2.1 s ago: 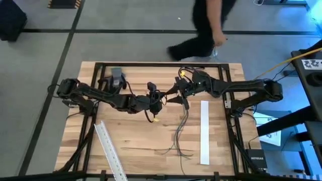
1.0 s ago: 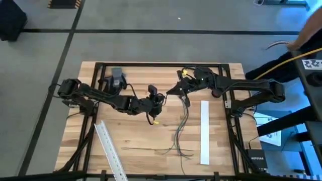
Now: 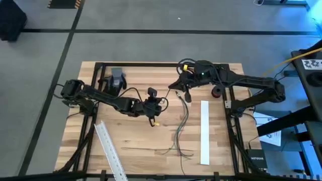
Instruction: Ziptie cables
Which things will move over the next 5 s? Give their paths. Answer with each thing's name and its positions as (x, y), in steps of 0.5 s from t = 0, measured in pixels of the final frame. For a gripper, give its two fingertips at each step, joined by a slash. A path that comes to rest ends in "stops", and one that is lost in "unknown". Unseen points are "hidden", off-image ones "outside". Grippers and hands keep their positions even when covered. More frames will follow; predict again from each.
black zip tie: (165, 98) (166, 99) (167, 100) (167, 101) (167, 103) stops
left gripper: (161, 100)/(161, 108) (161, 102)/(161, 107) (162, 104)/(162, 107) (162, 106)/(162, 107) stops
right gripper: (168, 86)/(168, 87) (175, 89)/(175, 91) (181, 91)/(182, 94) (181, 94)/(183, 98) (178, 97)/(183, 100) (178, 98)/(182, 100) (179, 98)/(181, 99) stops

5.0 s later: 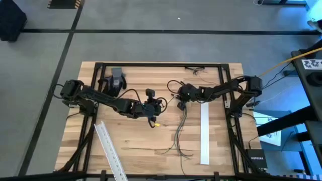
black zip tie: (167, 104) (167, 100) (168, 97) (169, 96) (171, 98) (172, 99) (171, 100) (170, 98) (164, 99) (161, 101) (161, 101)
left gripper: (162, 108)/(162, 109) (164, 103)/(164, 105) (167, 99)/(167, 100) (168, 98)/(168, 99) (170, 99)/(170, 101) (171, 100)/(171, 101) (171, 100)/(171, 101) (168, 100)/(168, 102) (161, 94)/(161, 100) (139, 111)/(135, 118) (127, 122)/(123, 127)
right gripper: (177, 98)/(179, 99) (175, 98)/(175, 99) (172, 98)/(172, 99) (170, 100)/(170, 101) (168, 103)/(168, 104) (168, 105)/(168, 106) (170, 104)/(170, 107) (176, 98)/(176, 105) (177, 100)/(177, 107) stops

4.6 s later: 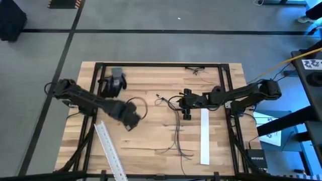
black zip tie: (161, 101) (161, 101) (161, 101) (161, 101) (161, 102) (166, 99) (174, 85) (177, 61) (162, 53) (163, 62) (165, 68)
white slotted cable duct: (111, 153) (111, 154) (112, 155) (110, 147) (118, 124) (122, 118) stops
left gripper: (134, 115)/(129, 123) (125, 124)/(121, 129) (116, 132)/(113, 135) (115, 132)/(113, 133) (128, 115)/(128, 117) (134, 109)/(134, 111) (137, 108)/(138, 110) (138, 107)/(139, 110) (139, 106)/(140, 110) (142, 101)/(143, 108) (150, 90)/(152, 98)
right gripper: (177, 101)/(177, 109) (177, 101)/(177, 109) (177, 101)/(177, 109) (177, 101)/(177, 109) (176, 102)/(177, 107) (177, 98)/(177, 99) (179, 85)/(179, 87) (178, 65)/(178, 66) (174, 63)/(174, 64) (175, 70)/(175, 71) (177, 73)/(177, 74)

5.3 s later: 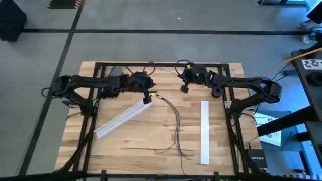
black zip tie: (166, 71) (162, 84) (160, 90) (161, 90) (163, 90) (165, 92) (163, 91) stops
left gripper: (155, 84)/(157, 92) (159, 81)/(160, 90) (160, 86)/(160, 94) (160, 88)/(160, 91) (161, 89)/(161, 90) (163, 90)/(163, 91) (164, 89)/(164, 90) (165, 89)/(165, 90) (165, 89)/(165, 90) (164, 90)/(164, 92) (161, 89)/(161, 96)
right gripper: (178, 75)/(178, 76) (172, 86)/(172, 87) (170, 88)/(170, 89) (172, 87)/(173, 88) (178, 85)/(177, 89) (182, 84)/(180, 91) (176, 84)/(175, 91) (170, 84)/(170, 91) (168, 85)/(168, 88) (167, 85)/(167, 86) (167, 84)/(167, 85)

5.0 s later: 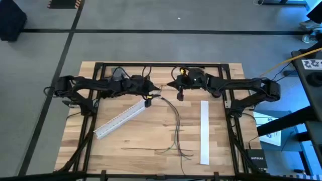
left gripper: (161, 89)/(161, 96) (155, 86)/(155, 93) (154, 89)/(154, 96) (155, 88)/(155, 94) (157, 89)/(158, 94) (160, 90)/(161, 94) (164, 90)/(164, 94) (160, 88)/(160, 89) (158, 86)/(158, 87) stops
right gripper: (167, 84)/(167, 85) (171, 84)/(171, 85) (168, 89)/(168, 90) (168, 87)/(168, 88) (166, 88)/(166, 89) (165, 89)/(165, 90) (164, 91)/(164, 92) (168, 91)/(167, 96) (168, 94)/(167, 99) (165, 97)/(164, 101) (169, 97)/(169, 98)

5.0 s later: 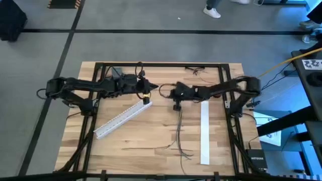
black zip tie: (155, 89) (163, 88) (167, 91) (169, 91) (171, 90) (169, 89) (165, 84) (163, 81) stops
left gripper: (158, 86)/(158, 87) (167, 83)/(167, 84) (172, 86)/(172, 87) (173, 86)/(173, 87) (175, 86)/(175, 87) (173, 85)/(173, 86) (168, 81)/(168, 82) (164, 79)/(164, 80) stops
right gripper: (169, 97)/(169, 98) (167, 96)/(167, 97) (164, 96)/(164, 97) (165, 96)/(165, 97) (166, 95)/(166, 97) (168, 91)/(168, 97) (167, 89)/(169, 96) (165, 90)/(168, 94) (171, 94)/(173, 96) stops

